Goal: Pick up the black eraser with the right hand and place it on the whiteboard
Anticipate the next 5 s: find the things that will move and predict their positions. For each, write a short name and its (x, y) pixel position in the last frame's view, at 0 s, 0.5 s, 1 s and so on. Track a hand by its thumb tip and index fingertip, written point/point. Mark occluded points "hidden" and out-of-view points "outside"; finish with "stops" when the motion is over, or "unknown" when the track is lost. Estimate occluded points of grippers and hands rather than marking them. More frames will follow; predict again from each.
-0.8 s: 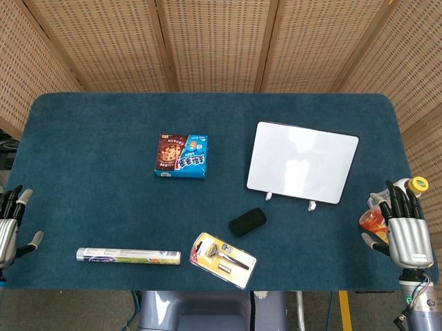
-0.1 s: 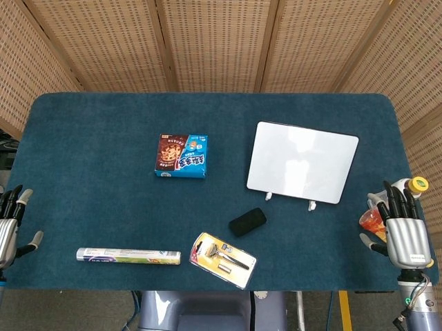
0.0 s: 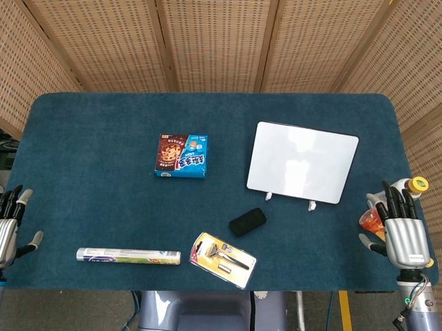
right robot hand: (360, 235)/(367, 195) (347, 232)/(347, 193) (329, 233)/(318, 197) (295, 237)/(276, 209) (269, 236)/(251, 215) (262, 234)/(244, 212) (260, 234)/(242, 208) (260, 234)/(241, 208) (258, 234)/(239, 209) (256, 233)/(237, 209) (254, 233)/(236, 210)

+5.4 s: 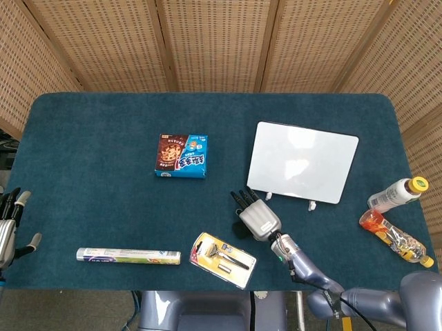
black eraser: (251, 223) (256, 220) (269, 209) (286, 190) (300, 170) (307, 160) (308, 160) stops
right robot hand: (254, 231)/(238, 212) (260, 227)/(243, 207) (272, 219)/(259, 196) (288, 202)/(282, 176) (300, 183)/(297, 157) (305, 173)/(304, 146) (307, 173)/(306, 145) (308, 173)/(309, 144) (311, 177)/(313, 146) (314, 183)/(315, 141) (315, 195)/(322, 153)

